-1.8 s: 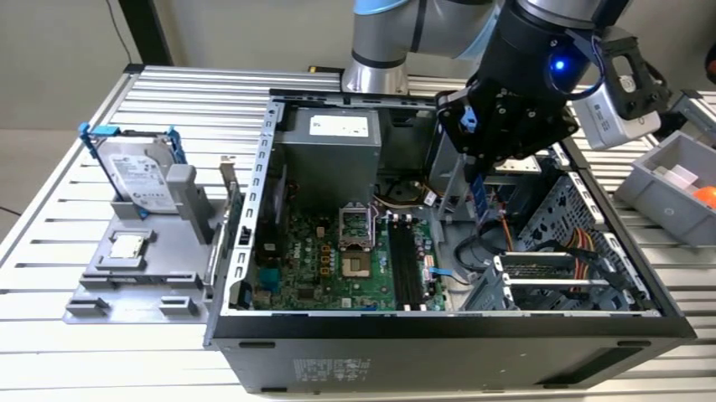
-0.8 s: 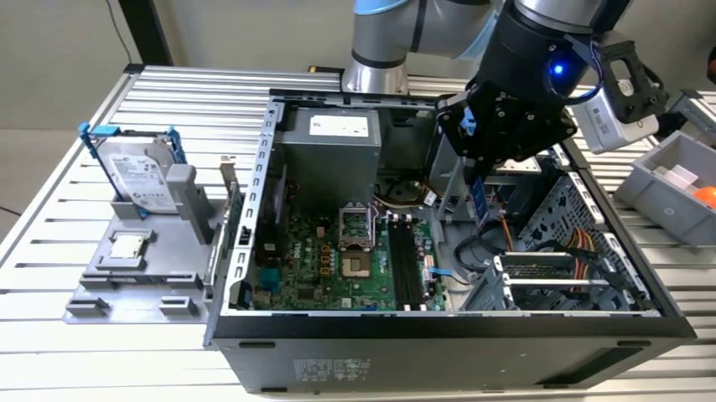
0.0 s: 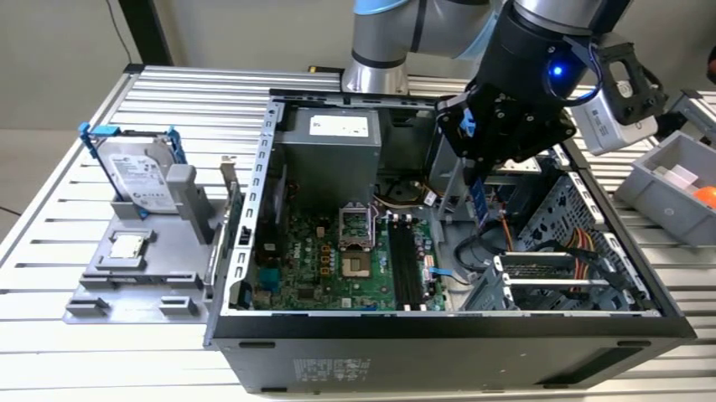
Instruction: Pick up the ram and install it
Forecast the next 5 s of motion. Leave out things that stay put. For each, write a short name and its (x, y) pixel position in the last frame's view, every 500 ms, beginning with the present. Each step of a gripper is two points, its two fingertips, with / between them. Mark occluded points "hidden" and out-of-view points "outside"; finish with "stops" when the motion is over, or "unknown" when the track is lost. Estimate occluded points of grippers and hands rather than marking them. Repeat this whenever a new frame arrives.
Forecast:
blue RAM stick: (471, 175) (470, 179) (469, 184) (468, 188) (468, 191) (466, 194) (464, 198) (462, 203) stops
gripper: (472, 180)/(472, 180) (471, 182)/(471, 182) (470, 186)/(470, 186) (469, 192)/(469, 192) (469, 197)/(469, 197) (468, 198)/(468, 198) (465, 203)/(465, 203) (463, 207)/(463, 207) stops

